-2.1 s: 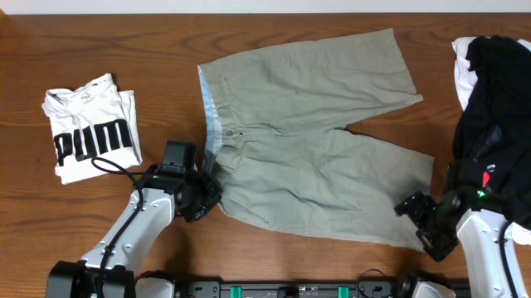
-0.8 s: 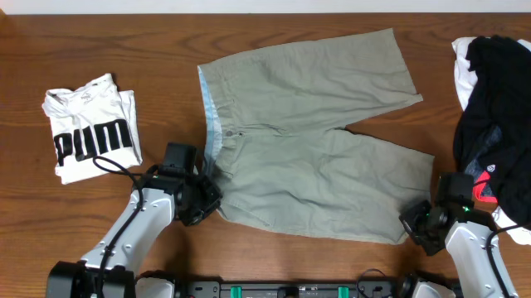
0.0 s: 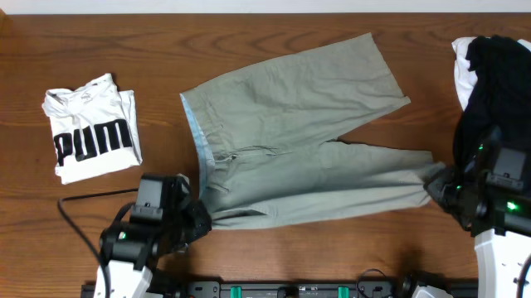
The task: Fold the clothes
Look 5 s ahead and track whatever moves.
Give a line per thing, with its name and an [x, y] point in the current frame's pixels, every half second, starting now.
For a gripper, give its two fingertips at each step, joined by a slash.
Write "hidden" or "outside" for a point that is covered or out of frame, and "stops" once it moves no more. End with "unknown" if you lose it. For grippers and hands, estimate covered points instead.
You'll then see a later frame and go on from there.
khaki shorts: [298, 141] [299, 126] [300, 110] [297, 103] stops
robot's left gripper: [209, 220]/[210, 220] [200, 163]/[201, 163] [196, 122]/[197, 121] [192, 96]/[193, 96] [187, 90]/[194, 87] [181, 107]/[211, 93] [192, 125]/[221, 112] [192, 129]/[221, 115] [192, 129]/[221, 115] [192, 130]/[221, 116] [192, 139]/[221, 125]
robot's right gripper: [436, 189]/[436, 189] [437, 147]/[437, 147] [417, 92]/[417, 92] [396, 63]/[396, 63] [384, 45]/[395, 49] [363, 70]/[397, 81] [370, 76]/[400, 83] [366, 66]/[397, 71] [377, 58]/[377, 58] [375, 43]/[383, 43] [375, 90]/[389, 92]

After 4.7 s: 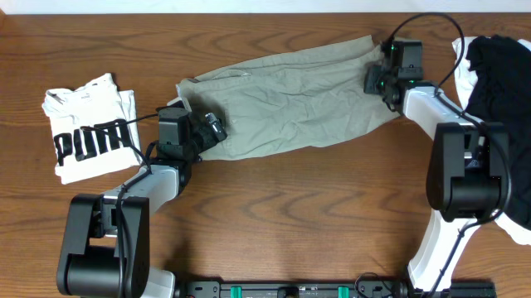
khaki shorts: [293, 101] [294, 105] [302, 137] stops
robot's left gripper: [192, 132]/[221, 118] [192, 141]/[222, 127] [189, 157]/[221, 144] [188, 162]/[220, 149] [188, 165]/[220, 151] [188, 165]/[220, 151] [188, 164]/[220, 151] [189, 153]/[220, 140] [186, 130]/[219, 119] [193, 138]/[225, 127] [193, 140]/[225, 131]
robot's right gripper: [370, 73]/[381, 74] [371, 106]/[390, 109] [376, 156]/[397, 159] [372, 121]/[403, 127] [372, 92]/[405, 95] [383, 95]/[384, 95] [384, 74]/[384, 74] [378, 74]/[393, 77] [380, 97]/[396, 99] [369, 126]/[386, 128] [387, 154]/[407, 158]

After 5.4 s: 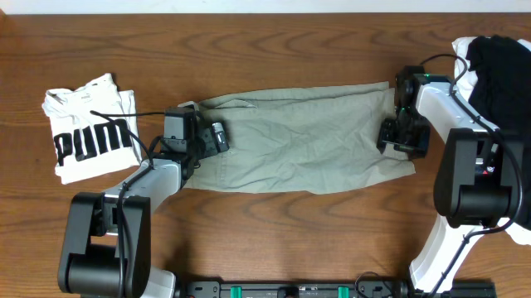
khaki shorts: [300, 139] [297, 140] [296, 139] [298, 139] [311, 140] [348, 139] [321, 137] [295, 139] [281, 139] [314, 127] [336, 120]
robot's left gripper: [191, 142]/[224, 133] [189, 149]/[223, 140] [186, 145]/[220, 136] [186, 146]/[220, 137] [188, 142]/[222, 134] [187, 145]/[221, 137] [187, 154]/[221, 145] [186, 161]/[221, 152] stops
robot's right gripper: [385, 154]/[409, 159] [381, 126]/[408, 133] [376, 124]/[396, 128] [382, 127]/[382, 127] [407, 129]/[407, 129] [435, 117]/[435, 117] [348, 109]/[348, 109] [277, 119]/[277, 119] [297, 113]/[297, 113] [380, 83]/[380, 83] [417, 78]/[417, 78]

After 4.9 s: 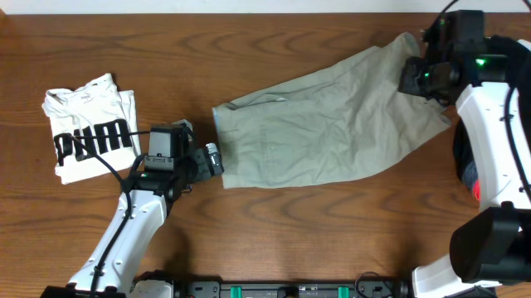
khaki shorts: [335, 121] [332, 119] [296, 133] [289, 136] [289, 138] [289, 138] [289, 138] [289, 138] [289, 138] [289, 139] [291, 145]
robot's left gripper: [187, 164]/[221, 155] [187, 164]/[221, 155] [187, 167]/[221, 157] [186, 168]/[221, 158] [186, 168]/[221, 158] [186, 168]/[221, 158] [186, 168]/[221, 158] [200, 131]/[235, 131] [229, 91]/[262, 96] [232, 115]/[263, 118] [243, 177]/[266, 169]
robot's right gripper: [407, 80]/[407, 80] [374, 74]/[374, 74] [279, 117]/[279, 117] [251, 141]/[256, 139] [240, 135]/[258, 127] [281, 135]/[295, 130] [293, 175]/[306, 170] [294, 154]/[305, 151] [301, 161]/[312, 160] [305, 172]/[319, 172] [323, 138]/[339, 139]

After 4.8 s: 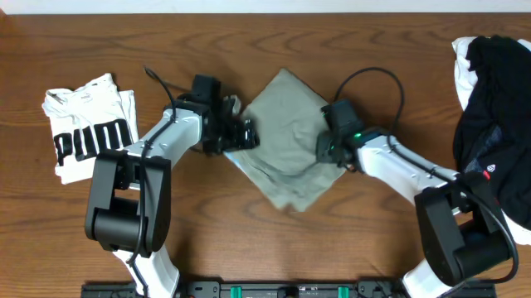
khaki shorts: [290, 142] [294, 151] [295, 157] [295, 157] [299, 160] [286, 156] [189, 107] [140, 98] [118, 105] [102, 109] [95, 117]
robot's left gripper: [232, 148]/[260, 145] [251, 199]/[274, 189] [216, 158]/[253, 157] [227, 155]/[261, 154] [252, 157]/[268, 156] [253, 156]/[253, 156] [154, 103]/[154, 103] [98, 104]/[99, 103] [90, 104]/[91, 104] [60, 111]/[61, 110] [32, 131]/[47, 121]
robot's right gripper: [320, 152]/[336, 154] [318, 139]/[335, 137] [318, 123]/[339, 119] [321, 132]/[342, 128] [322, 135]/[343, 130] [323, 138]/[343, 133] [332, 131]/[353, 127] stops

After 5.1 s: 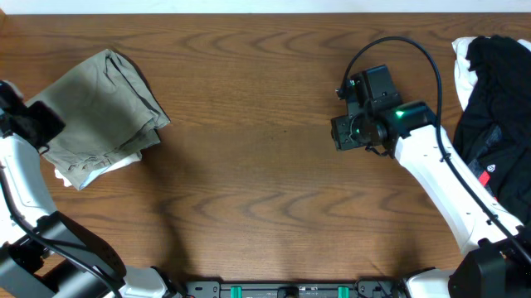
robot's left gripper: [40, 127]/[50, 119] [80, 151]/[84, 146] [90, 166]/[90, 165] [138, 113]/[168, 104] [170, 119]/[210, 117] [156, 149]/[201, 150] [161, 168]/[204, 169] stops
robot's right gripper: [333, 134]/[355, 130] [338, 140]/[359, 136] [340, 143]/[359, 139] [347, 108]/[390, 107] [390, 100]/[432, 109] [395, 142]/[442, 148] [402, 181]/[448, 190] [400, 192]/[446, 202] [402, 186]/[449, 195] [401, 171]/[452, 171] [386, 165]/[432, 162]

